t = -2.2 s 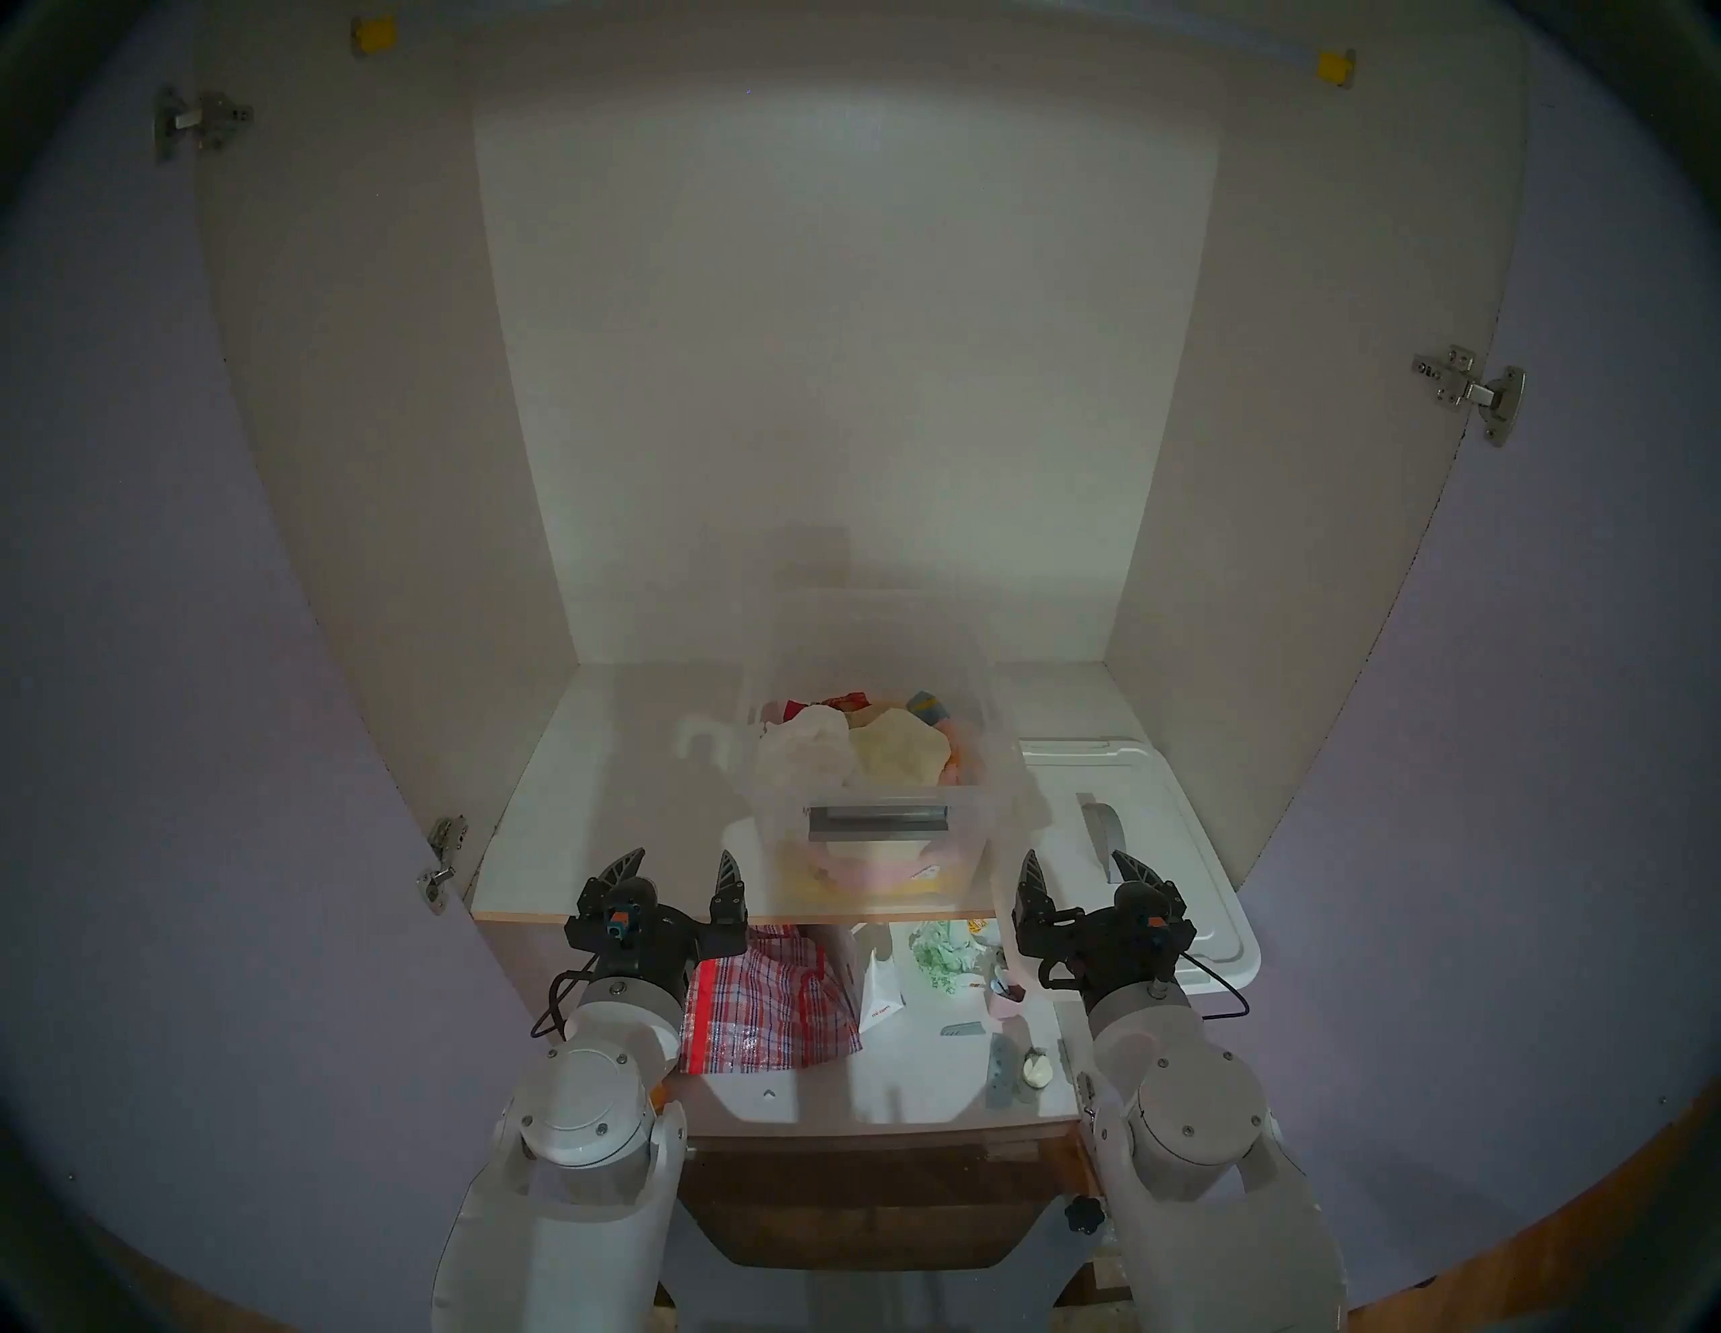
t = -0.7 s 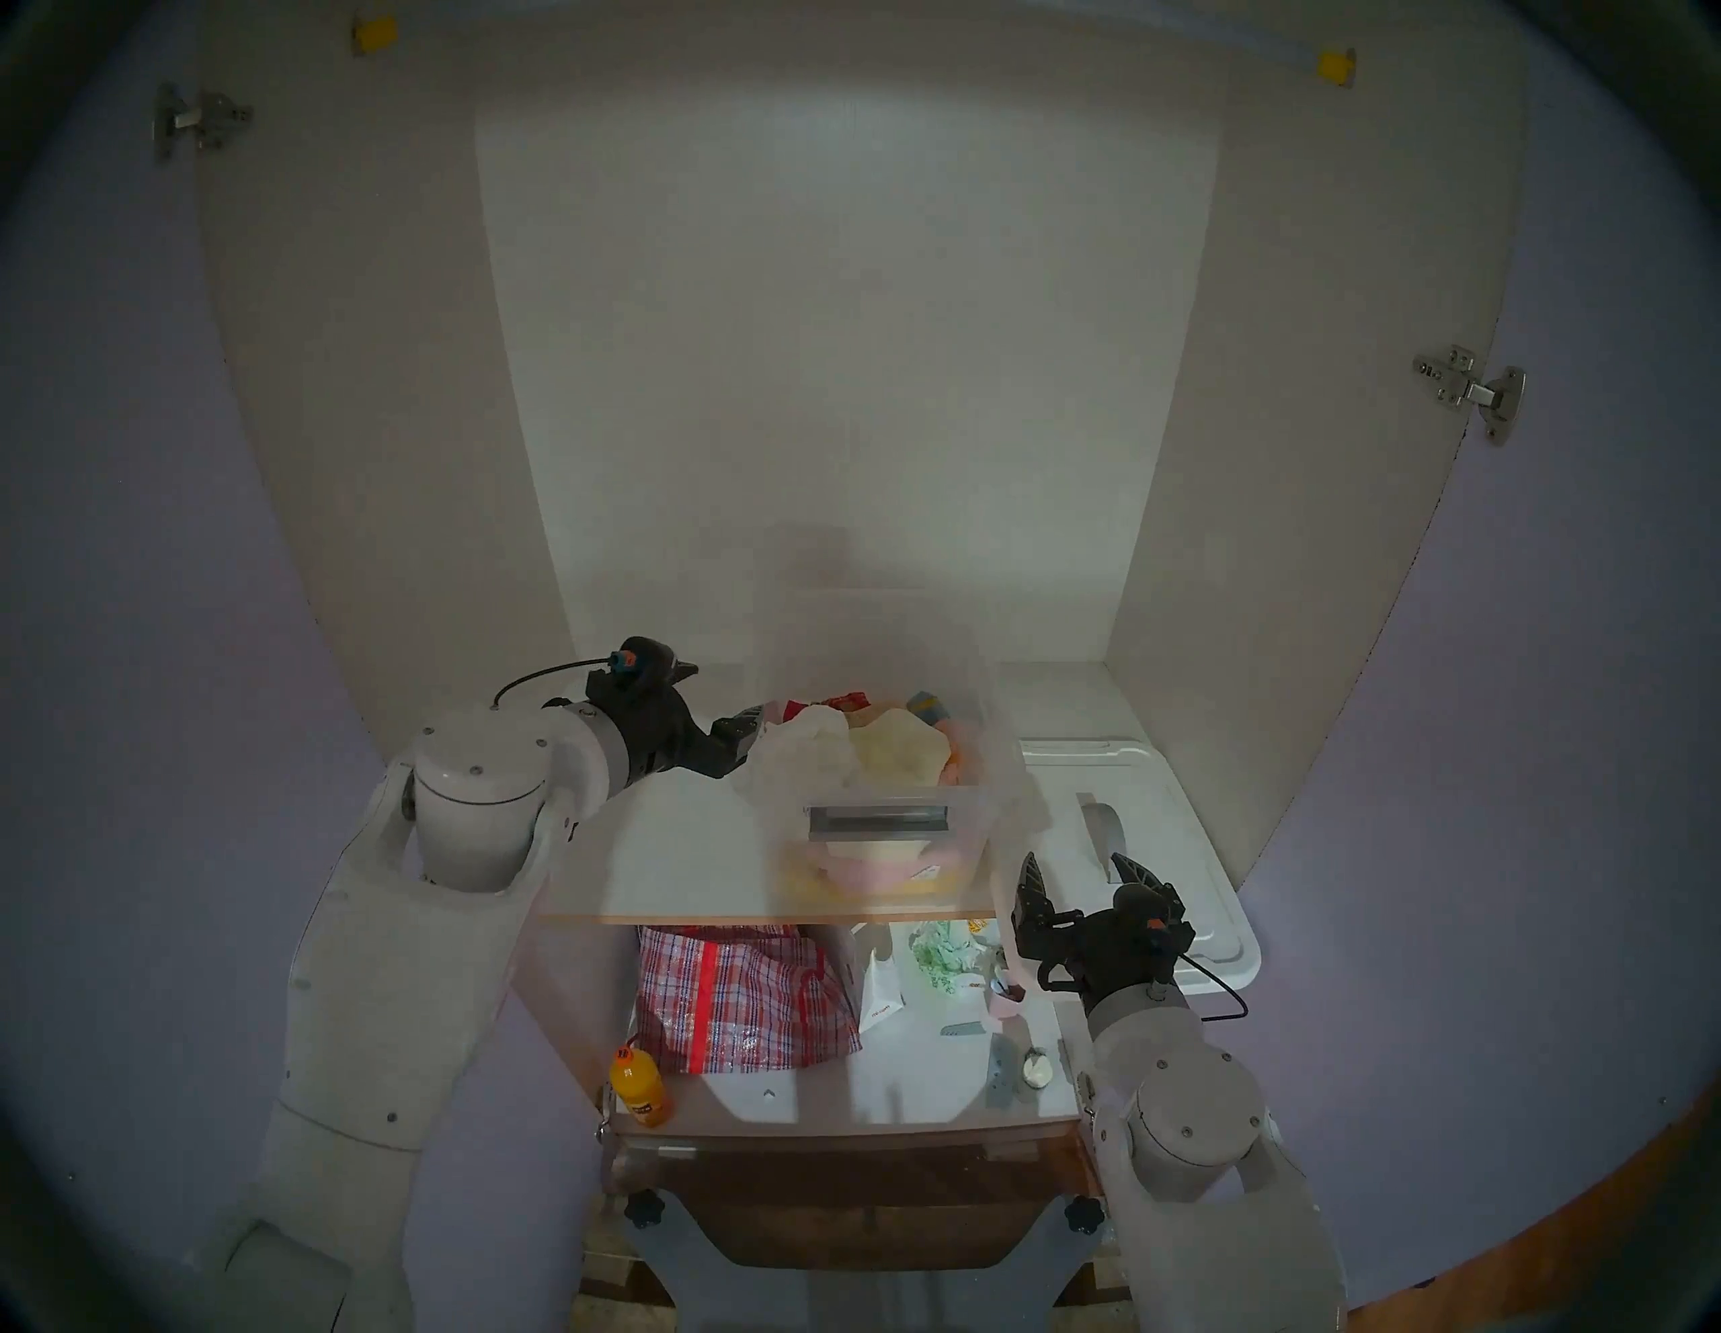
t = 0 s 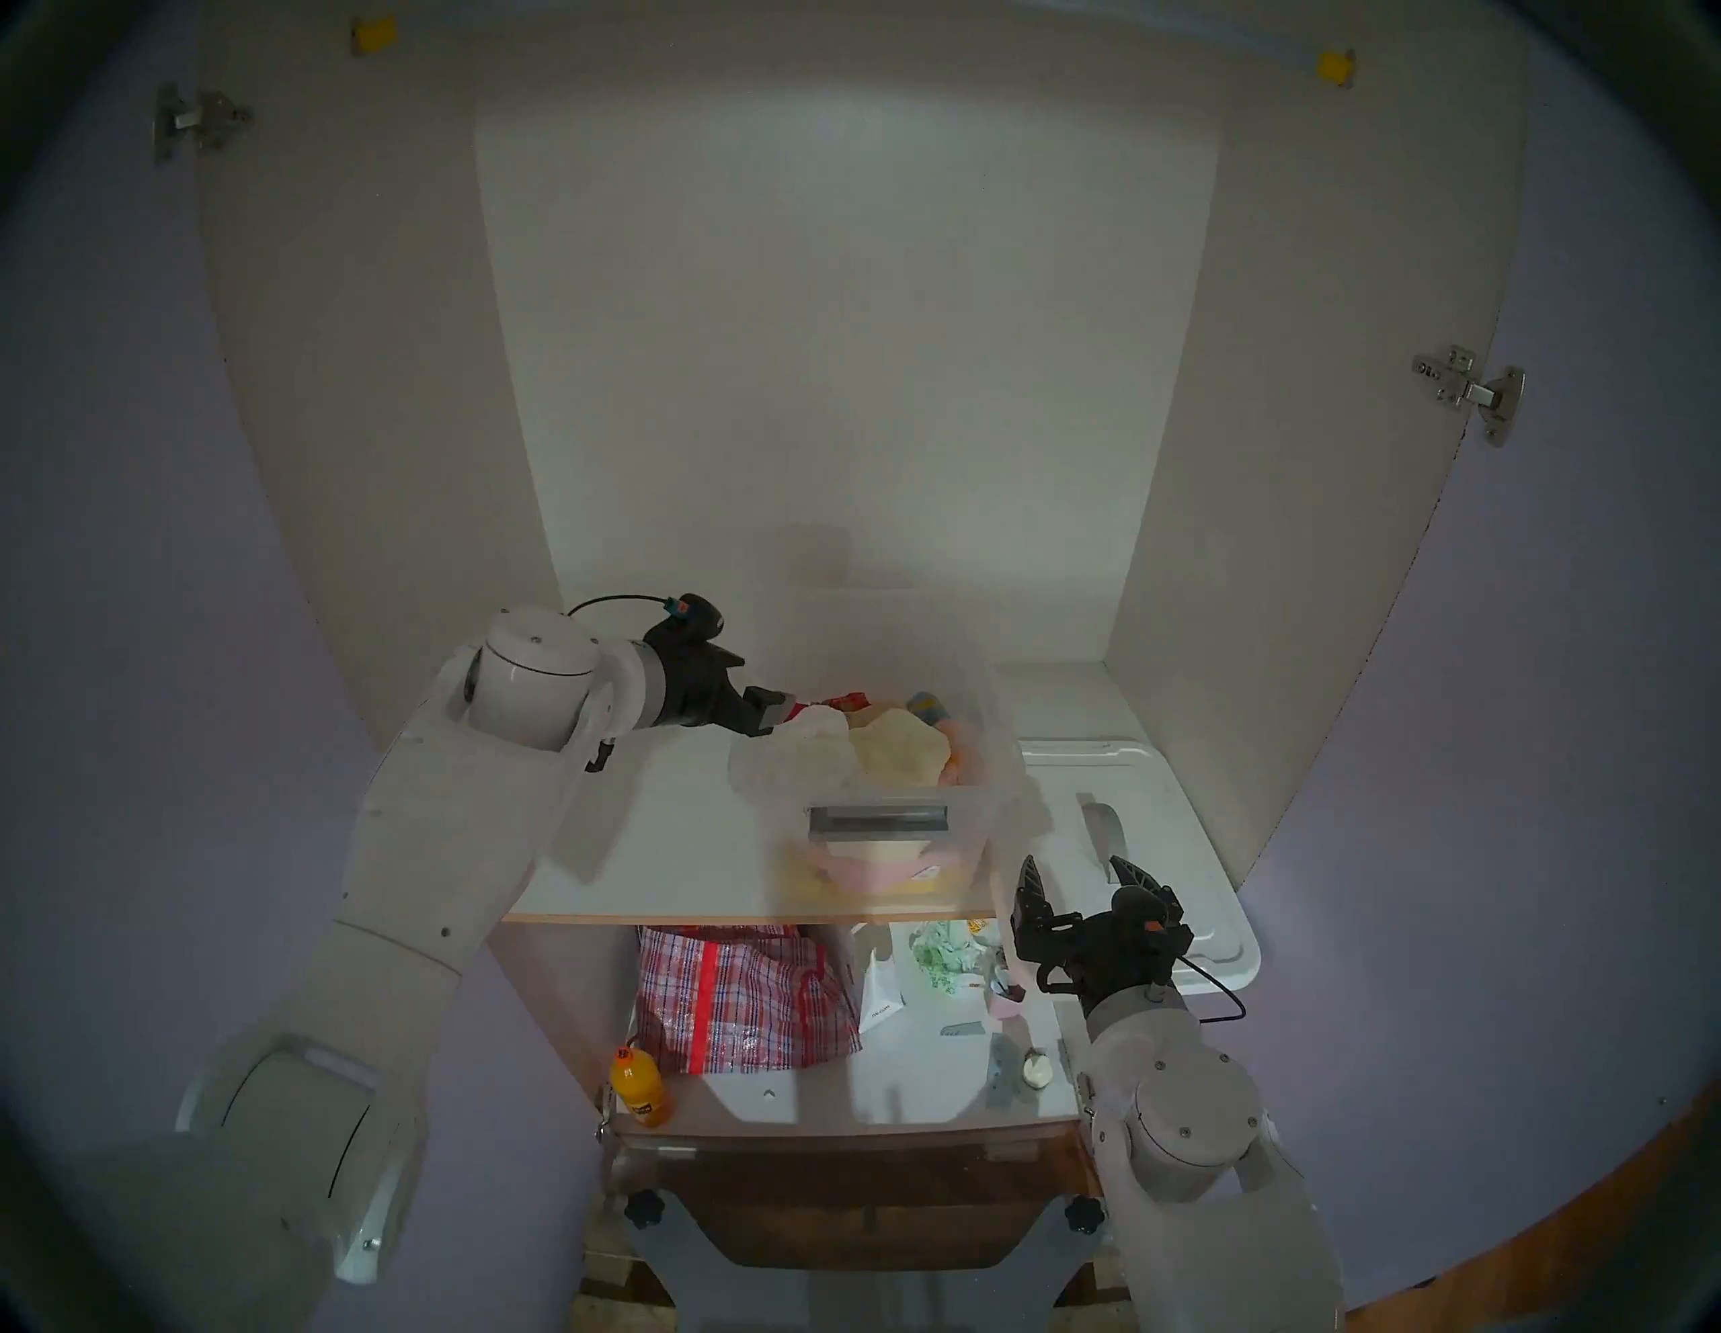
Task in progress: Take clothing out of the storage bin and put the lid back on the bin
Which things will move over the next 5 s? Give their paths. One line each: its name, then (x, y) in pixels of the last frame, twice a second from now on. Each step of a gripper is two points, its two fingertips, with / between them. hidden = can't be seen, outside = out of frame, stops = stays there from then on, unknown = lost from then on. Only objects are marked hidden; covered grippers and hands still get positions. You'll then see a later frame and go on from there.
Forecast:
white cloth: (804, 750) (804, 750) (804, 750) (804, 750) (803, 739) (793, 668) (741, 532) (614, 489) (559, 696) (553, 799) (585, 828)
robot's left gripper: (742, 661)/(793, 696) (765, 688)/(811, 719) (789, 709)/(830, 742) (804, 736)/(806, 738) (796, 715)/(797, 717) (773, 559)/(774, 561) (698, 304)/(700, 307) (599, 281)/(600, 284) (460, 544)/(461, 546) (586, 736)/(588, 738) (571, 844)/(600, 892)

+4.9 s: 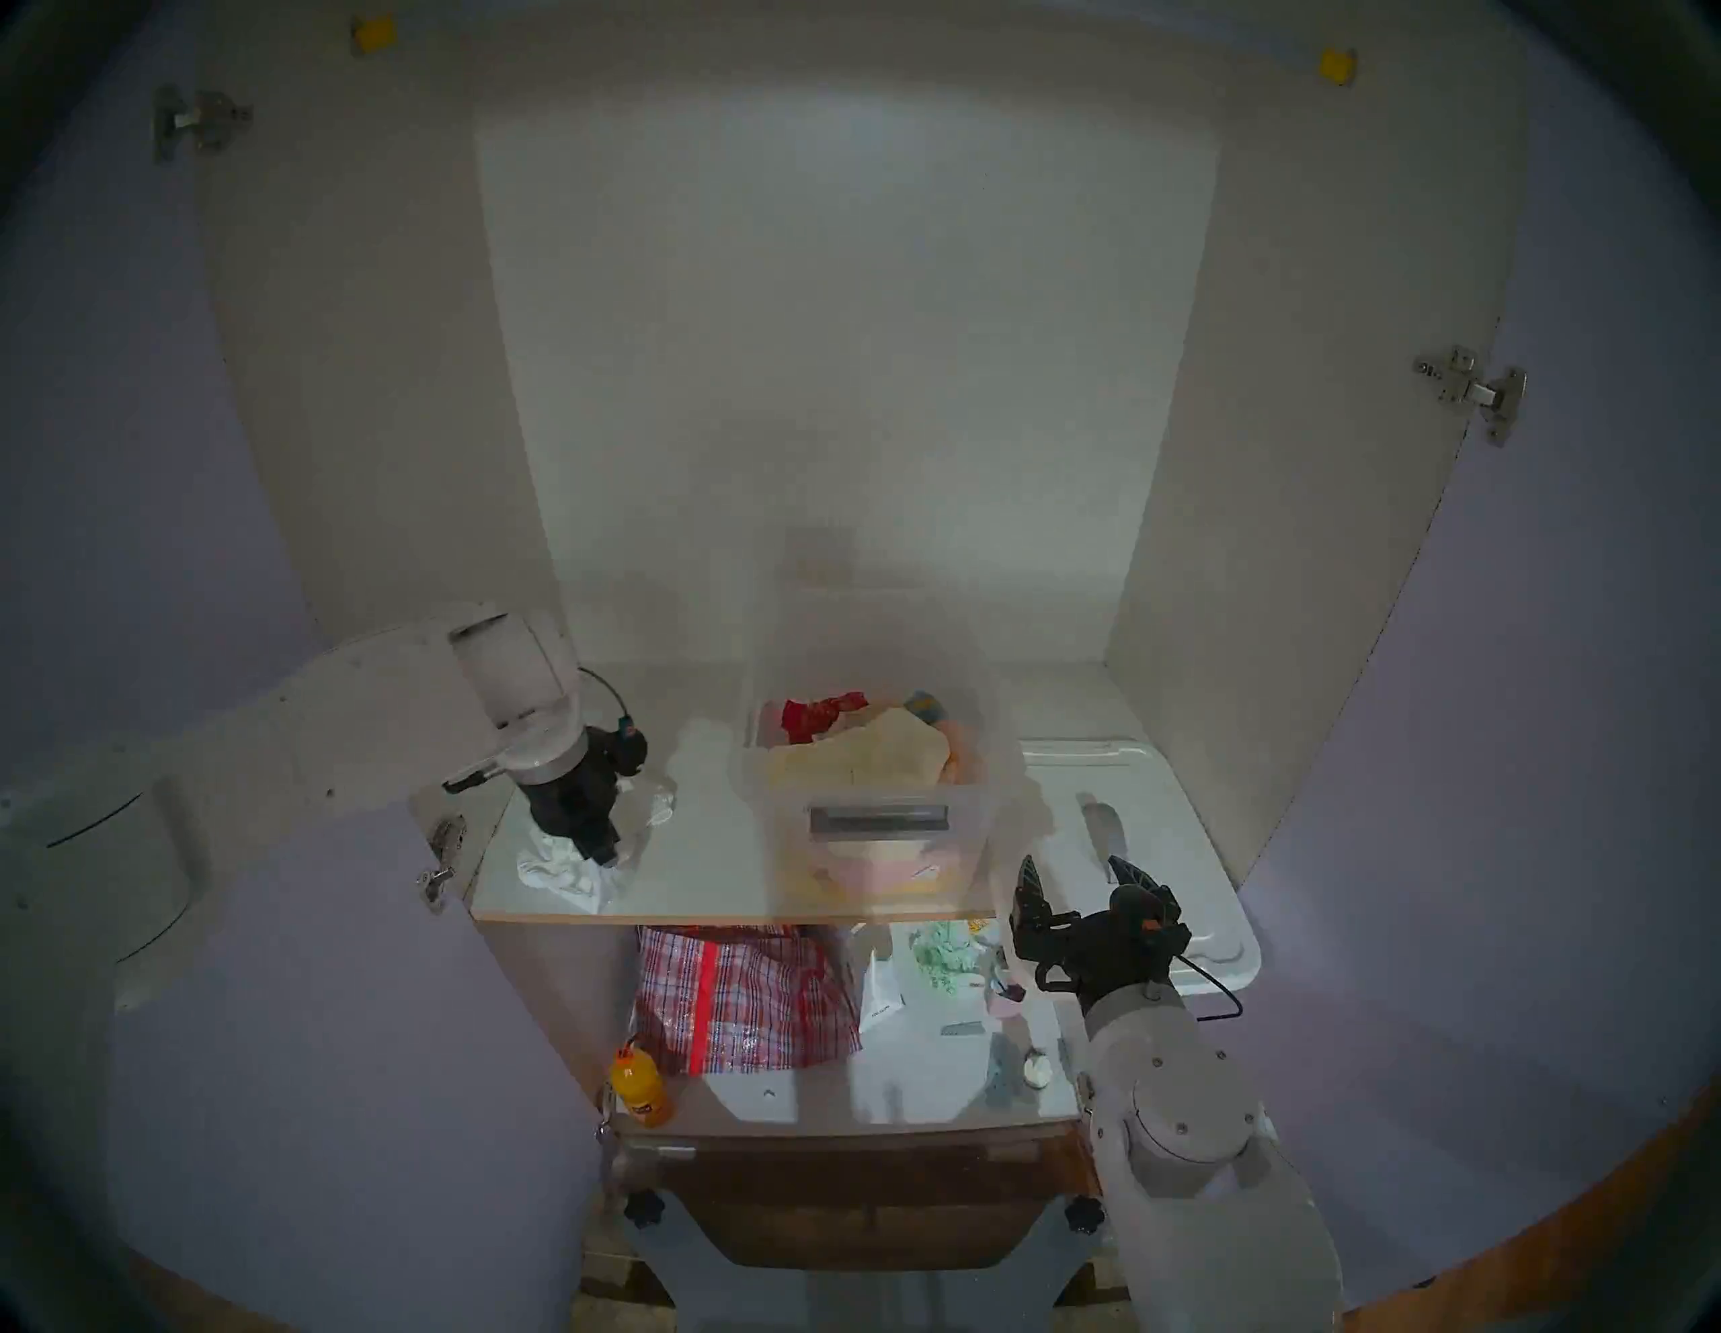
white bin lid with grey handle: (1111, 863) (1111, 863) (1111, 863) (1111, 863) (1111, 863) (1111, 863) (1111, 863) (1105, 860) (1111, 804) (1132, 761) (1140, 736)
robot's left gripper: (610, 858)/(616, 867) (579, 807)/(608, 865) (513, 805)/(554, 860) (530, 800)/(571, 855) stops
robot's right gripper: (1105, 863)/(1026, 862) (1108, 824)/(1033, 823) (1117, 835)/(1048, 842) (1107, 819)/(1042, 833) (1135, 823)/(1071, 835) (1148, 818)/(1084, 826) (1128, 841)/(1067, 849) (1112, 835)/(1093, 837) (1136, 790)/(1128, 789) (1172, 750)/(1168, 749) (1185, 732)/(1182, 730)

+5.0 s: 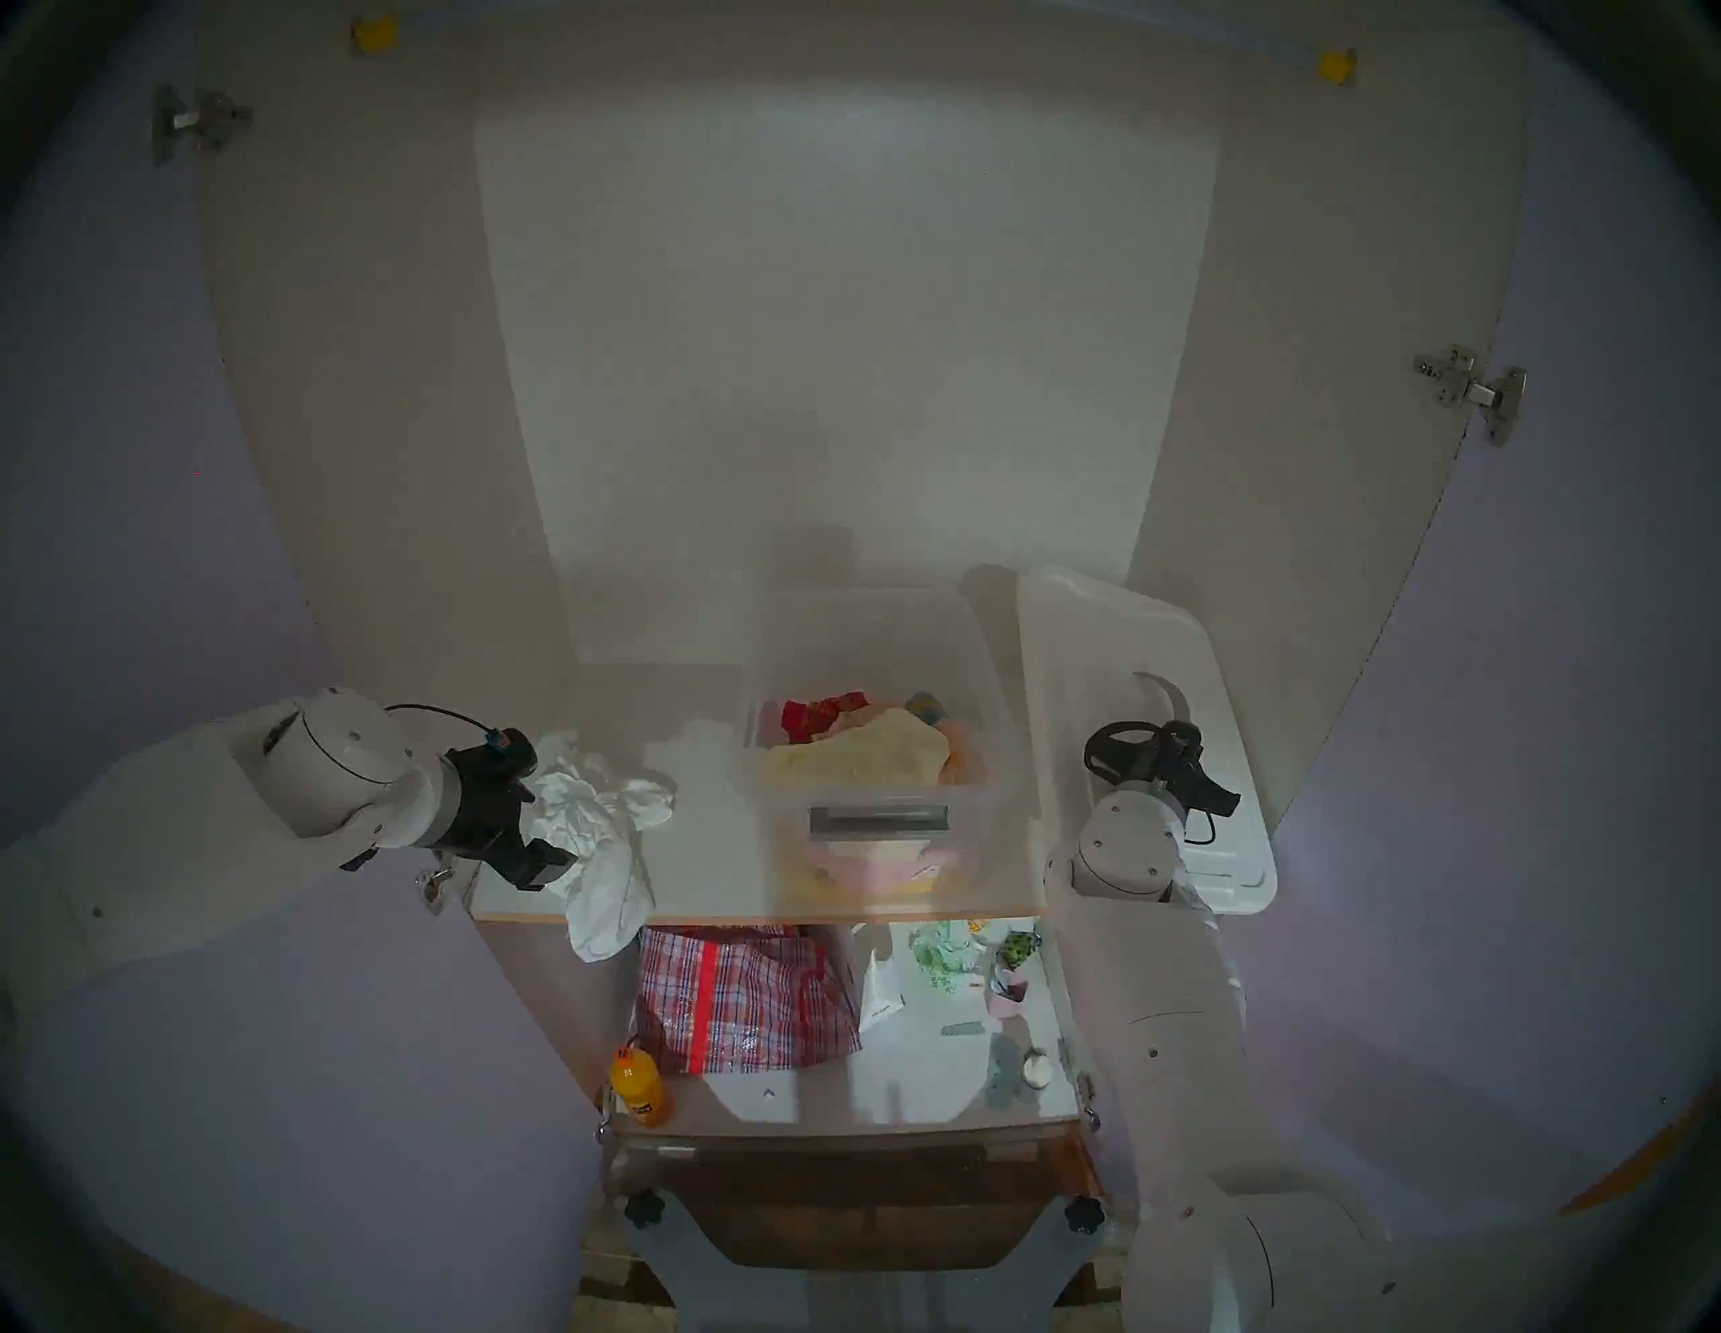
white bin lid with grey handle: (1140, 736) (1124, 687) (1062, 689) (990, 699) (948, 682) (910, 728) (916, 700) (914, 677) (933, 656) (877, 648) (888, 667)
robot's right gripper: (1185, 732)/(1182, 730) (1182, 679)/(1179, 677) (1145, 720)/(1142, 719) (1031, 679)/(1028, 678) (1004, 673)/(1001, 672) (952, 709)/(949, 708) (949, 687)/(946, 686) (954, 655)/(952, 654) (965, 631)/(963, 630) (911, 625)/(909, 624) (920, 654)/(918, 654)

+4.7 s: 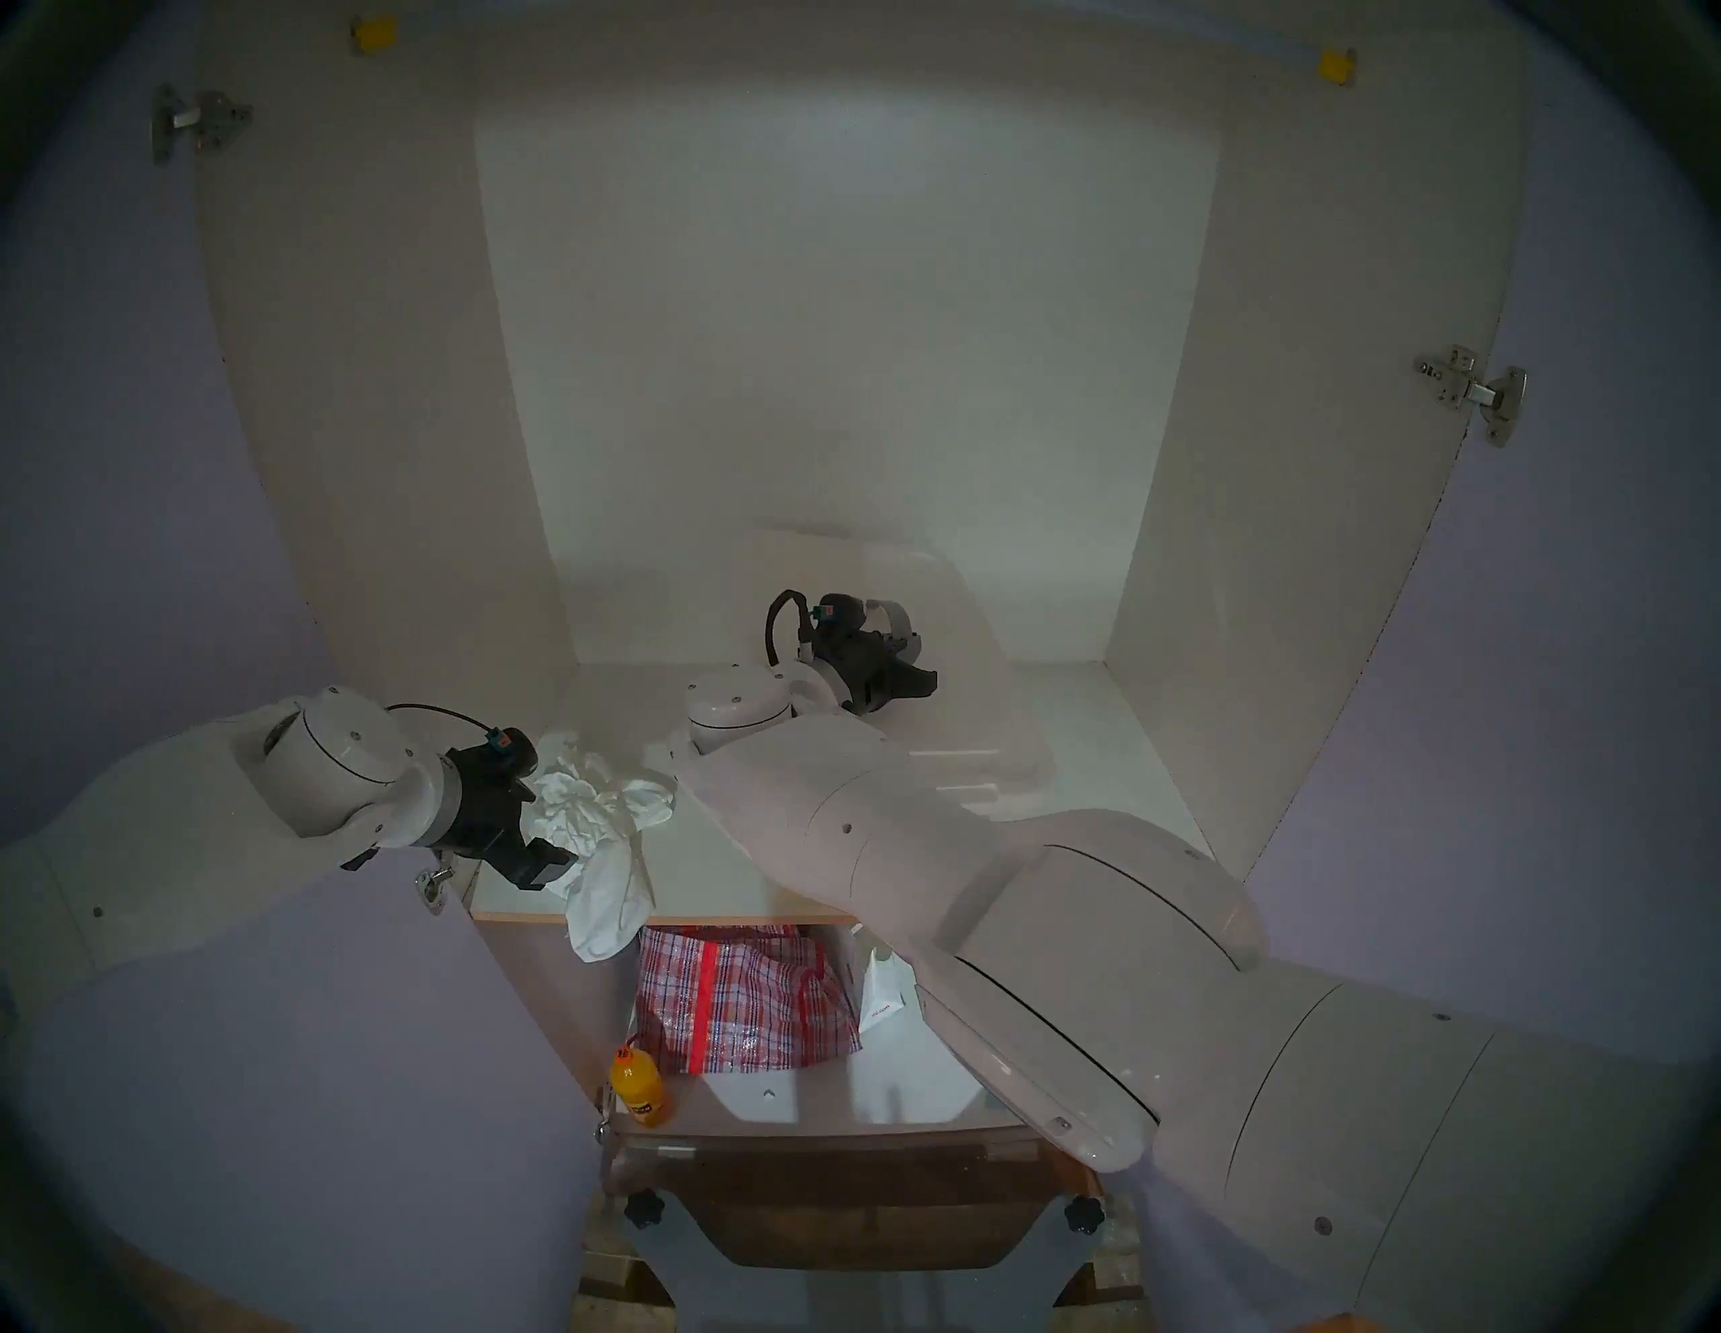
white bin lid with grey handle: (885, 664) (890, 669) (893, 659) (877, 656) (885, 683) (895, 704) stops
robot's right gripper: (913, 641)/(911, 641) (929, 648)/(927, 648) (930, 635)/(927, 634) (915, 637)/(912, 637) (911, 652)/(896, 650) (923, 653)/(858, 650) (902, 637)/(836, 623) (959, 583)/(898, 552) (993, 544)/(927, 519) (1047, 541)/(980, 527) (1103, 566)/(1037, 566)

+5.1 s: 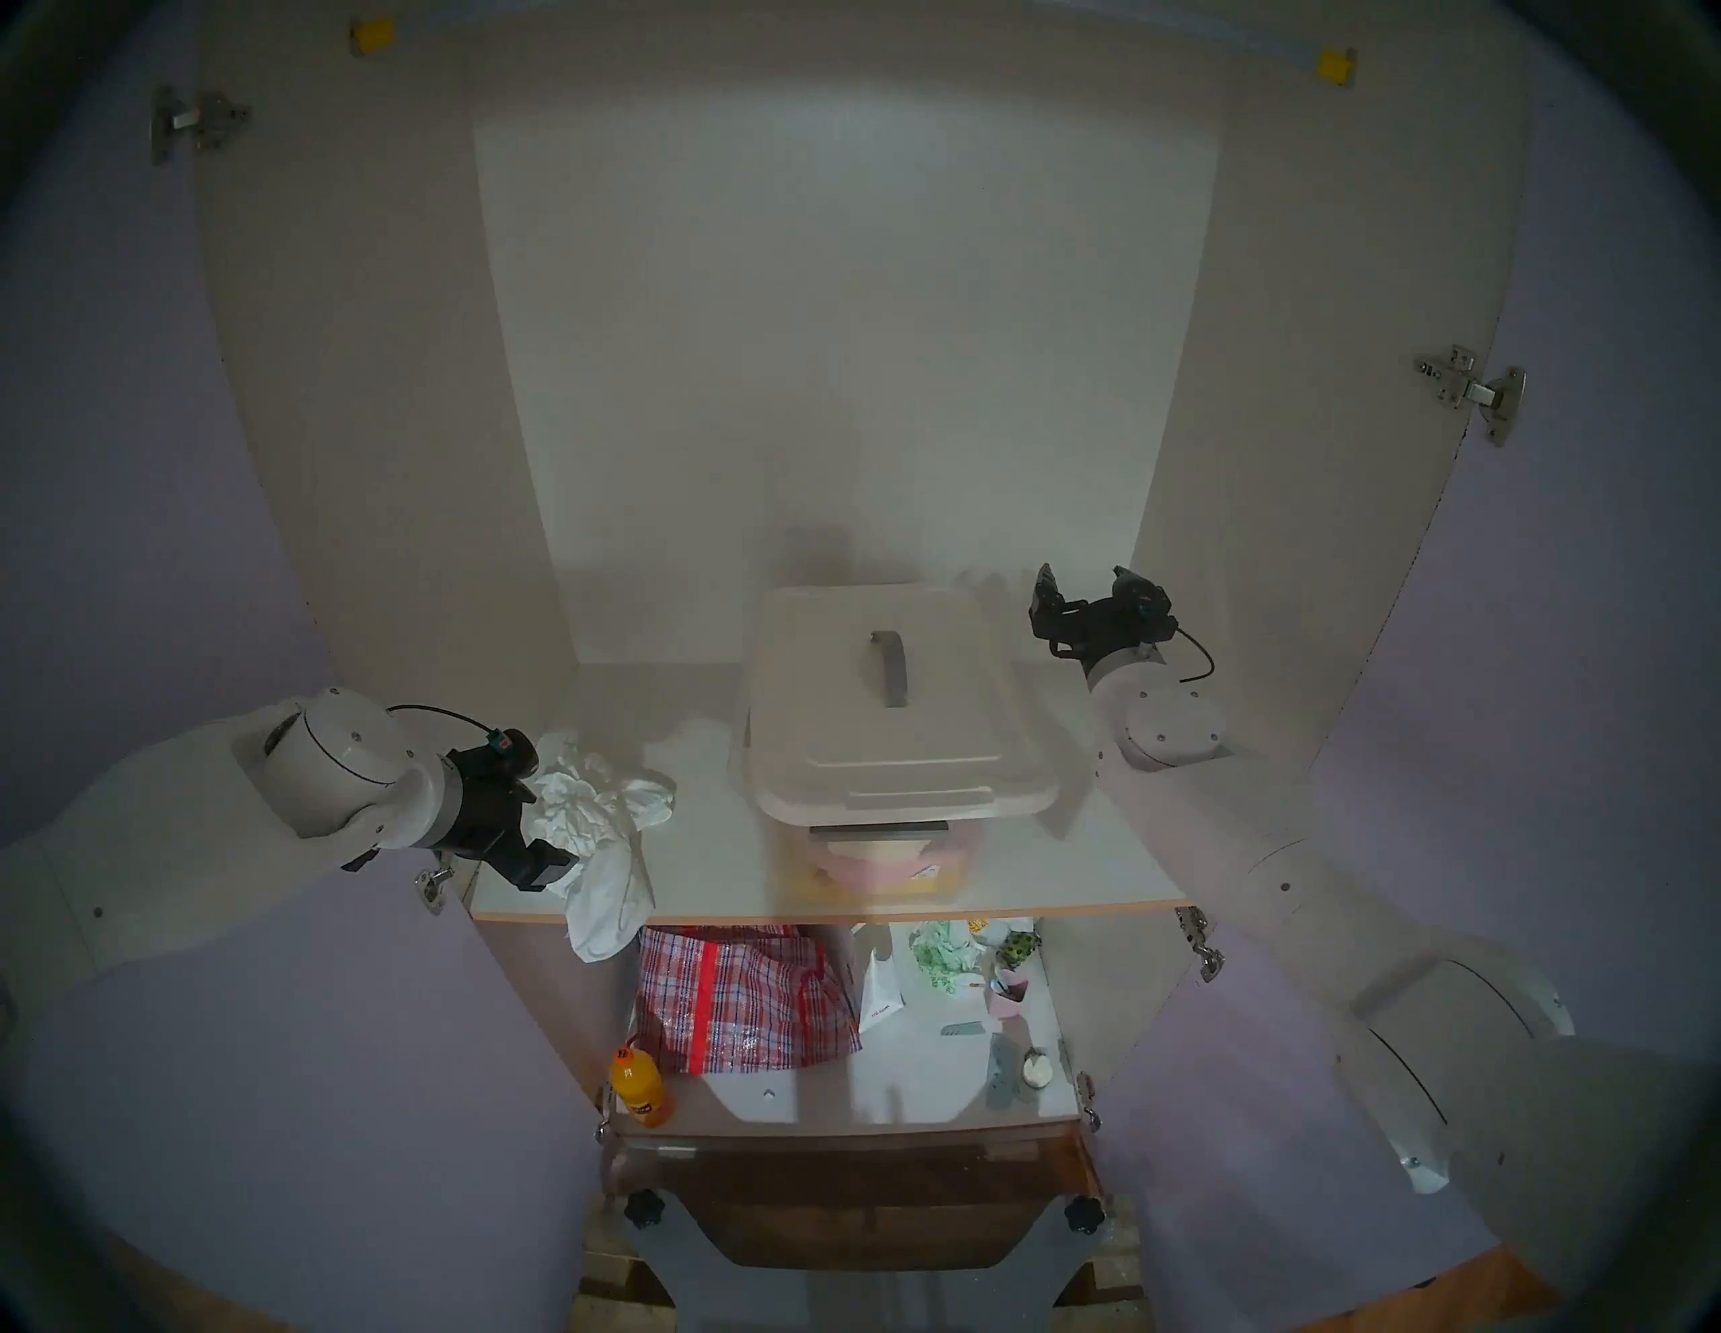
robot's left gripper: (536, 799)/(576, 854) (536, 798)/(576, 853) (534, 778)/(574, 833) (562, 701)/(605, 752) (553, 632)/(595, 685) (573, 615)/(613, 667) (624, 600)/(664, 651) (709, 583)/(751, 630) (743, 576)/(791, 616) (789, 599)/(840, 637) (818, 594)/(873, 630)
robot's right gripper: (1113, 574)/(1046, 570) (1107, 629)/(1046, 633) (1131, 621)/(1070, 623) (1123, 606)/(1061, 608) (1131, 618)/(1069, 622) (1133, 649)/(1070, 657) (1145, 685)/(1082, 691) stops

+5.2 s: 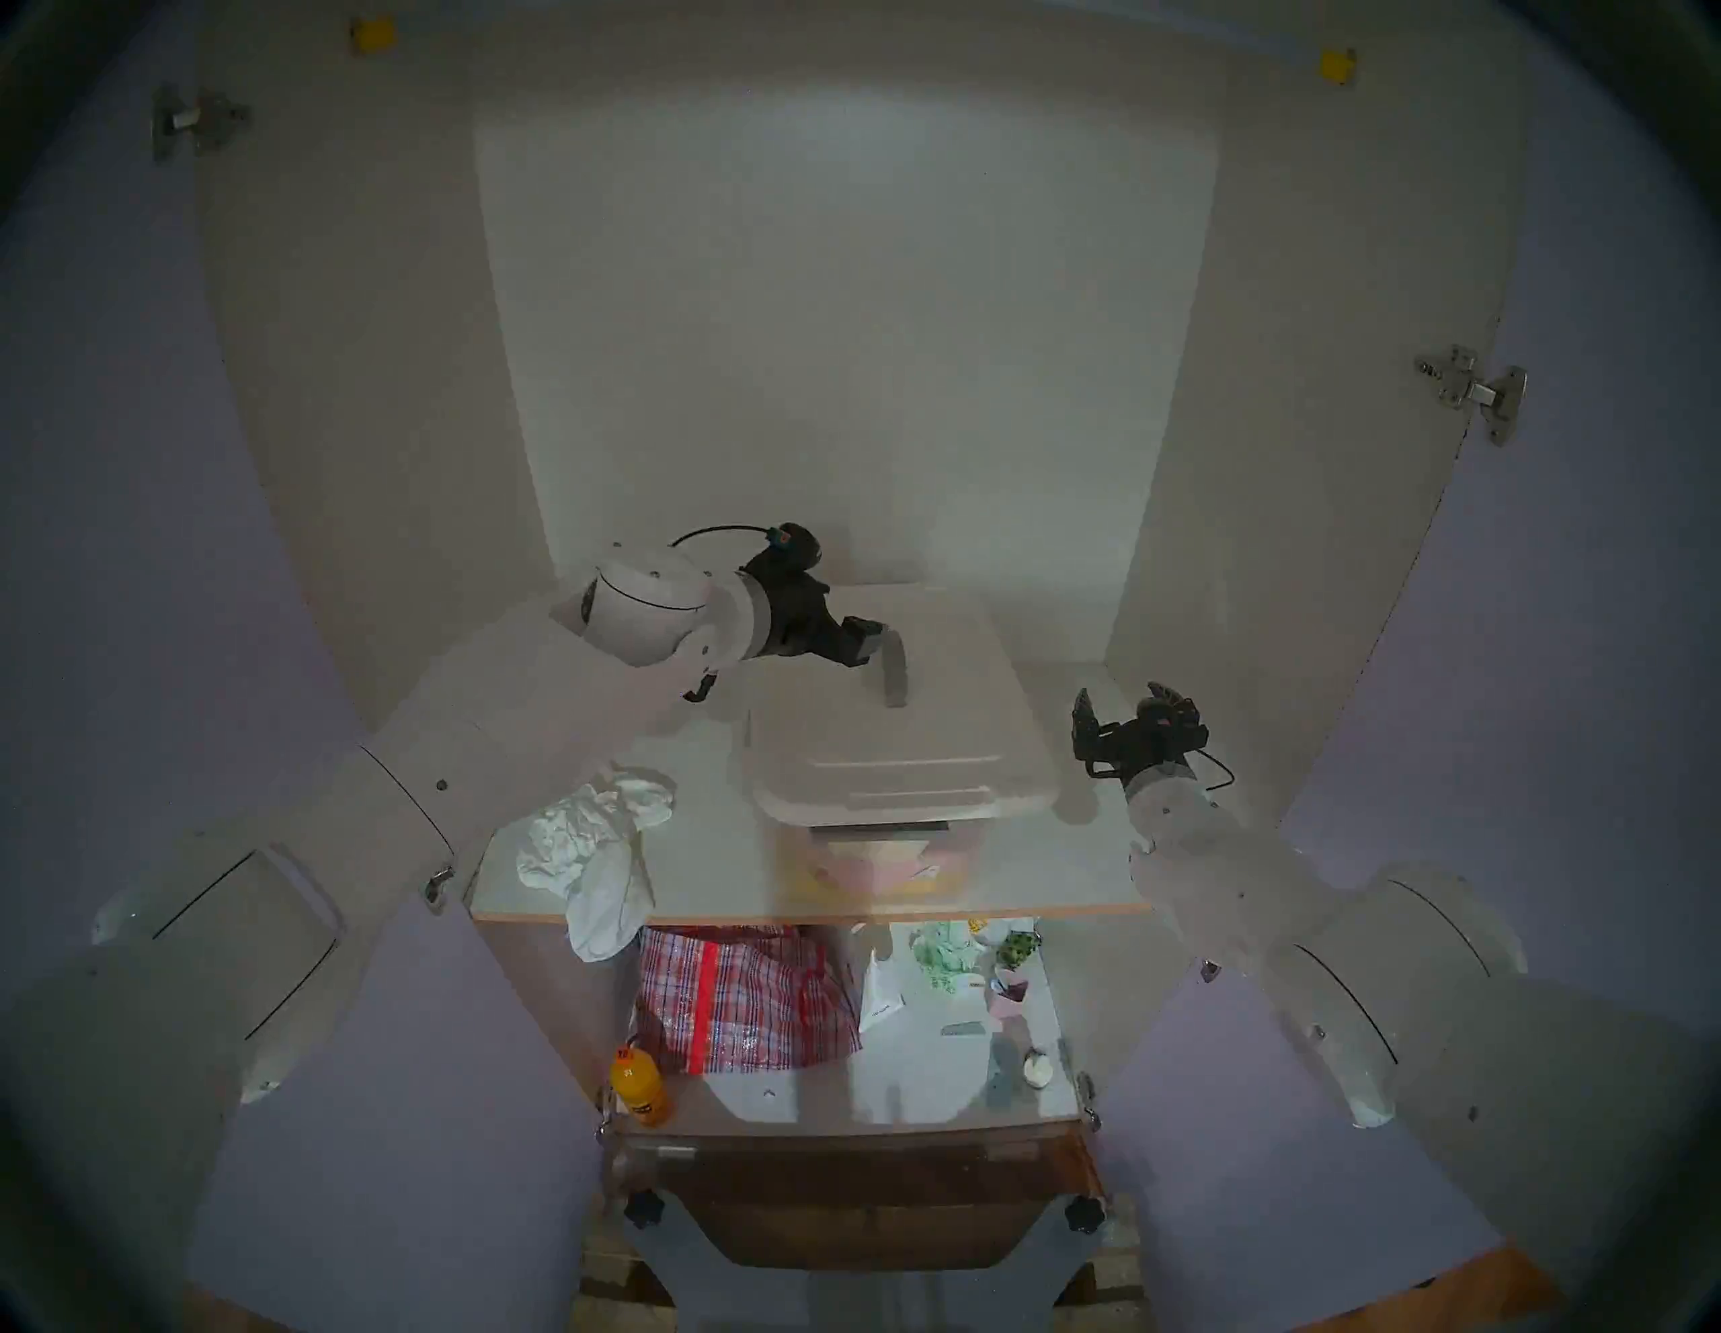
robot's left gripper: (831, 587)/(887, 624) (859, 604)/(917, 637) (830, 621)/(886, 646) (851, 616)/(907, 644) (857, 613)/(913, 641) (843, 617)/(897, 646) (856, 613)/(909, 642) (851, 619)/(903, 646) (856, 611)/(906, 637) (867, 608)/(916, 634) (862, 621)/(911, 645)

